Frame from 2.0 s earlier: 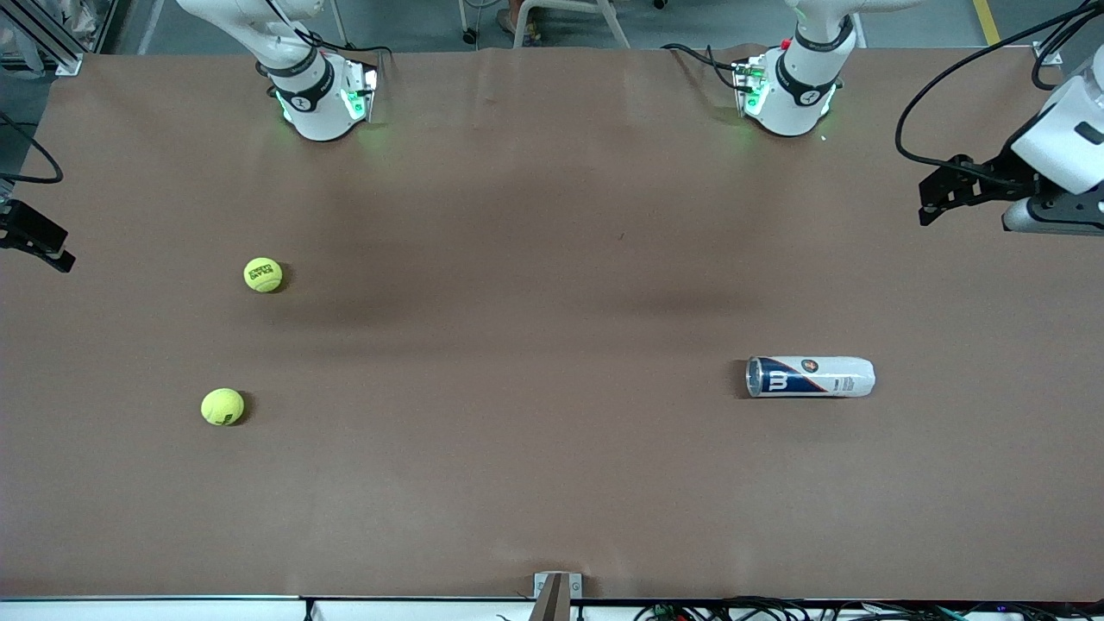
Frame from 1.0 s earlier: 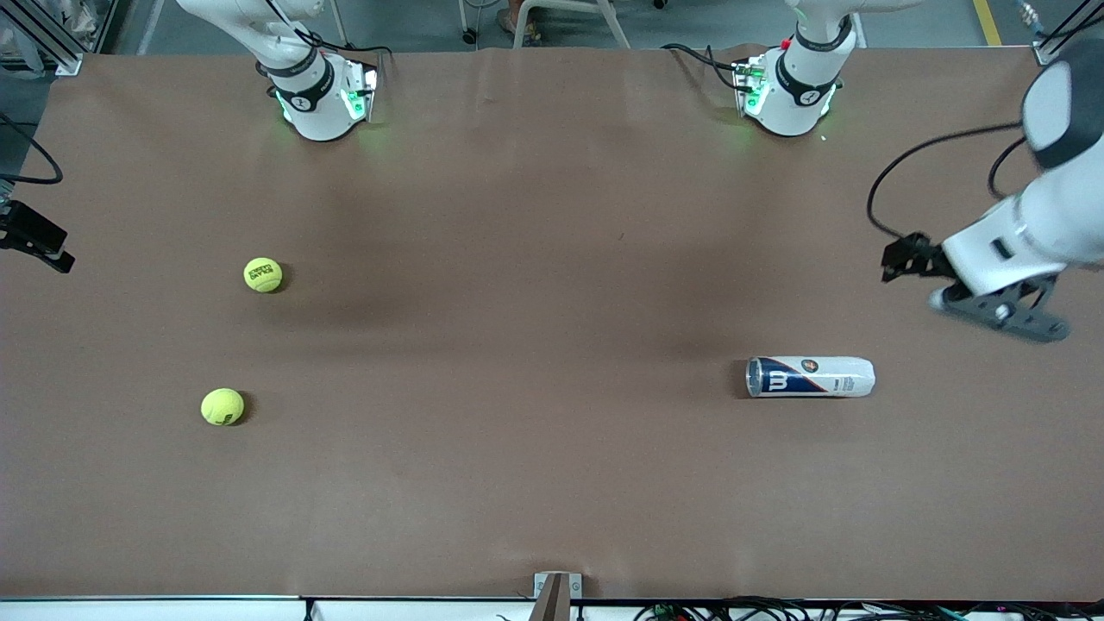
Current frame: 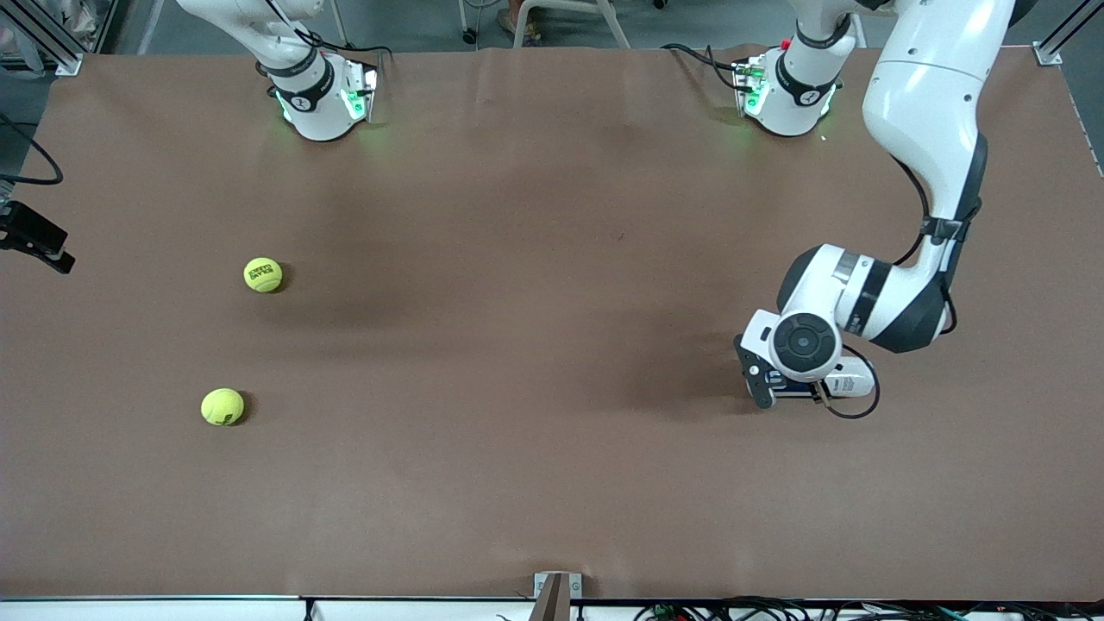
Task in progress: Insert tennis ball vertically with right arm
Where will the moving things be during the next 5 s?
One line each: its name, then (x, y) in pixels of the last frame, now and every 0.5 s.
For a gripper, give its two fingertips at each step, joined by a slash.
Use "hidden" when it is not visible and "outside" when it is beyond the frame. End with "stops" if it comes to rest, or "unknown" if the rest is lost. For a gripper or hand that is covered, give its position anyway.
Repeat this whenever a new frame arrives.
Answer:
tennis ball can: (811, 376) (811, 376) (811, 376) (803, 375) (768, 372) (732, 368) (675, 364) (589, 359) (502, 355) (477, 344) (475, 337)
robot's left gripper: (798, 336)/(817, 382) (795, 346)/(807, 392) (797, 350)/(809, 396) (798, 351)/(810, 394) (800, 356)/(810, 390) (772, 361)/(779, 391) (650, 329)/(656, 362) (559, 345)/(569, 378) (486, 344)/(497, 376) (468, 334)/(481, 364) (465, 326)/(481, 357)
robot's right gripper: outside/(68, 267) outside/(76, 273) (43, 300)/(112, 302) (109, 296)/(169, 297) (175, 287)/(225, 288) (221, 274)/(265, 275) (227, 274)/(270, 276) (220, 272)/(264, 274) (228, 274)/(271, 276) (233, 274)/(274, 276) (240, 273)/(273, 275)

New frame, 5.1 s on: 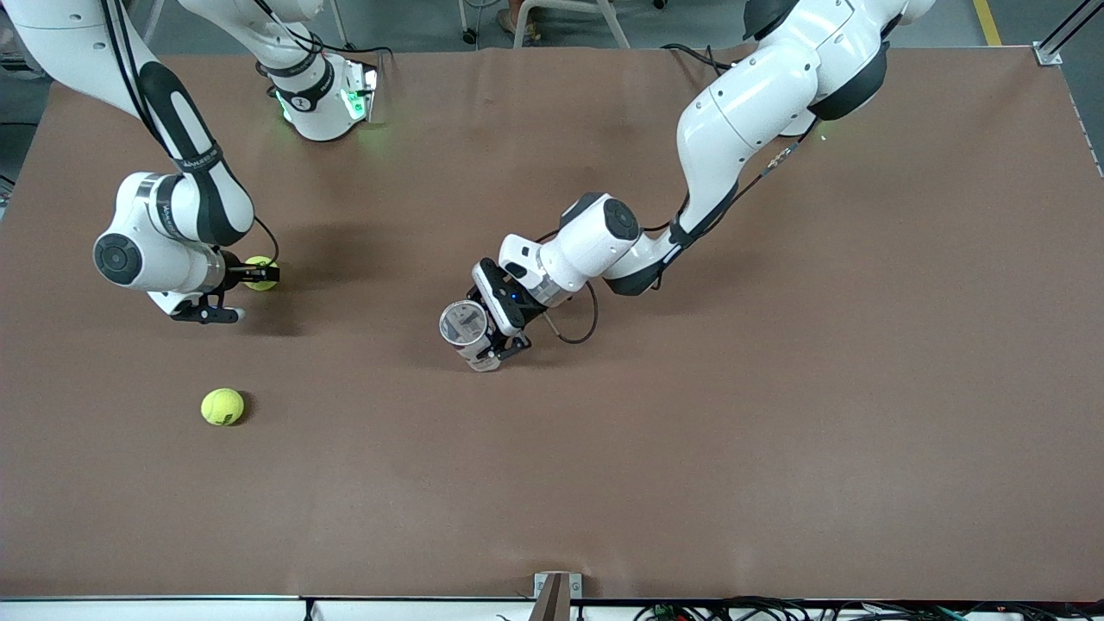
yellow tennis ball: (260, 273) (258, 275) (243, 291) (304, 303) (387, 315) (444, 329) (463, 323) stops
robot's right gripper: (241, 273)/(273, 275) (242, 272)/(271, 273) (203, 289)/(236, 289) (290, 305)/(319, 301) (382, 331)/(413, 322) (430, 333)/(461, 324) (447, 323)/(478, 314) (432, 327)/(476, 314) (298, 369)/(348, 361) (196, 402)/(248, 394) (173, 412)/(224, 403)

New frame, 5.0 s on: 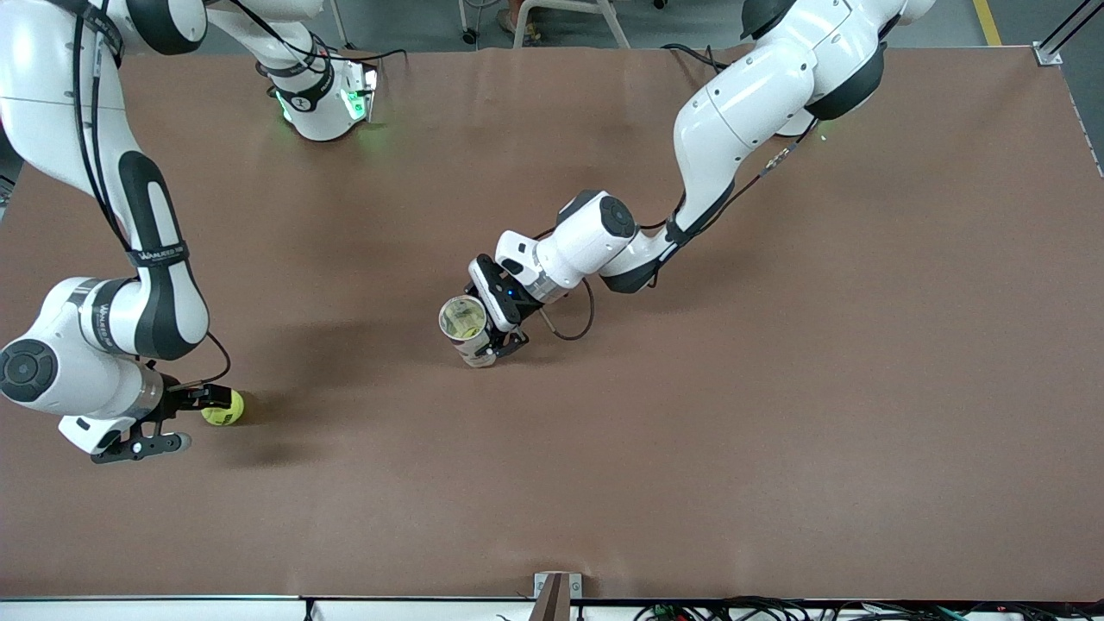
yellow tennis ball: (223, 407) (223, 407) (222, 408) (221, 409) (285, 373) (350, 340) (407, 324) (448, 311) (456, 312) (460, 317) (463, 321)
robot's right gripper: (173, 412)/(224, 403) (186, 411)/(234, 403) (193, 409)/(240, 401) (202, 410)/(234, 404) (266, 402)/(293, 394) (346, 337)/(368, 327) (433, 313)/(460, 305) (432, 310)/(459, 303) (436, 308)/(465, 301) (421, 313)/(462, 304) (275, 309)/(327, 309)

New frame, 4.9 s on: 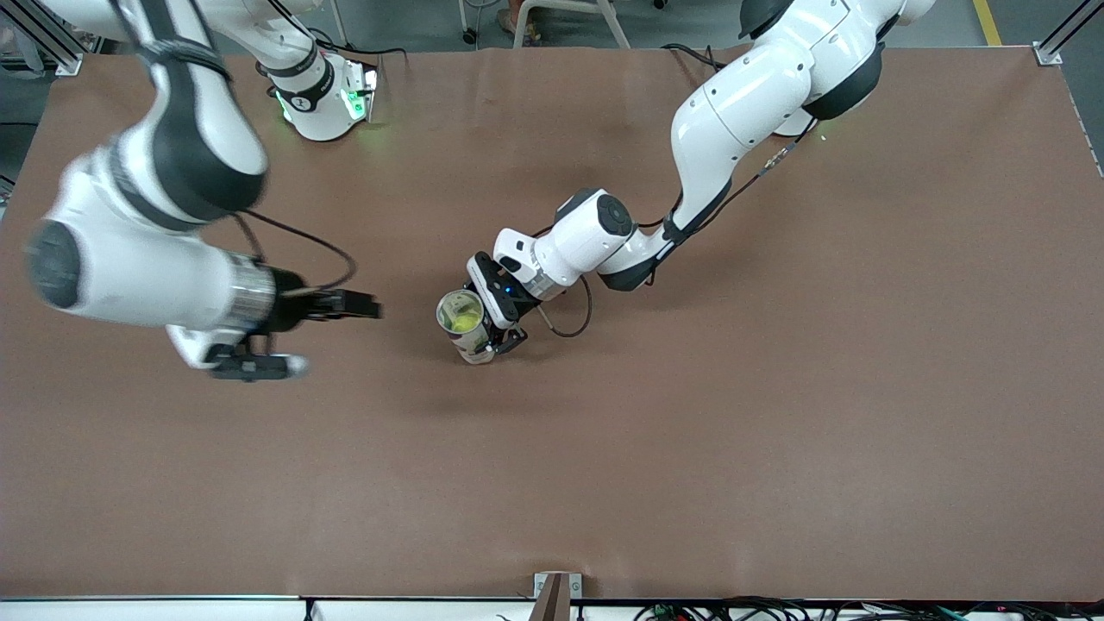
robot's left gripper: (459, 313)/(477, 350) (459, 313)/(478, 350) (466, 308)/(486, 350) (514, 314)/(535, 358) (606, 325)/(640, 365) (739, 357)/(792, 384) (855, 320)/(927, 332) (920, 234)/(1001, 238) (902, 206)/(977, 210) stops
robot's right gripper: (336, 313)/(385, 311) (142, 293)/(200, 300) (13, 273)/(86, 285) outside/(37, 277) outside/(35, 270) outside/(45, 264) outside/(61, 246) (4, 239)/(82, 243) (12, 237)/(91, 240) (12, 239)/(89, 243) (3, 233)/(82, 234)

